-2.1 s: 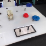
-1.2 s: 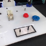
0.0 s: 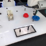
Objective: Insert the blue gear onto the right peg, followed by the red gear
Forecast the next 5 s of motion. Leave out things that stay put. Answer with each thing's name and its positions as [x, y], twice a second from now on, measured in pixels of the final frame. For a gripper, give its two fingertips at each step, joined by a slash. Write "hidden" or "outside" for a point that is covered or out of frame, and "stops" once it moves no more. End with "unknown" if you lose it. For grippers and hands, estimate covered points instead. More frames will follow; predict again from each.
blue gear: [36, 18] [36, 18] [36, 18] [36, 18] [36, 18] [37, 18] [37, 18] [37, 18] [39, 17] [40, 15] [41, 13]
robot gripper: [35, 15]/[45, 14] [35, 17]/[45, 15] [34, 19]/[45, 17] [34, 20]/[44, 18] [33, 20]/[43, 18] [33, 20]/[43, 18] [33, 20]/[43, 18] [33, 20]/[42, 18] [35, 18]/[42, 17] [37, 17]/[44, 15] [37, 15]/[45, 14]

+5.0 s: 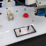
blue gear: [41, 13] [39, 14] [35, 18] [32, 22] [30, 24] [29, 26] [29, 28] [28, 29] stops
robot gripper: [37, 15]/[45, 14] [34, 16]/[44, 15] [30, 20]/[40, 18] [28, 24]/[38, 22] [25, 27]/[35, 25] [25, 28]/[34, 26] [24, 30]/[34, 29] [24, 30]/[35, 28] [23, 30]/[37, 27] [23, 23]/[36, 20] [23, 18]/[35, 16]

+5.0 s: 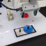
red gear: [26, 15] [26, 15] [26, 15] [26, 15] [26, 15] [26, 15] [28, 12] [30, 11] [32, 13] [32, 19] [30, 24]
robot gripper: [23, 18]/[35, 16] [22, 15]/[33, 13] [22, 15]/[32, 14] [22, 16]/[31, 15] [22, 17]/[31, 16] [24, 17]/[29, 16] [26, 14]/[31, 13] [27, 13]/[34, 12] [28, 15]/[35, 14] [28, 21]/[35, 19] [27, 27]/[34, 25]

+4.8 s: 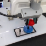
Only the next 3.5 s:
red gear: [31, 23] [30, 26] [29, 26] [29, 26] [29, 26] [30, 25] [29, 27] [29, 28]
robot gripper: [27, 25]/[35, 24] [26, 28]/[34, 27] [26, 29]/[34, 27] [26, 28]/[33, 27] [26, 28]/[33, 26] [26, 28]/[34, 26] [25, 29]/[34, 27] [25, 30]/[33, 29]

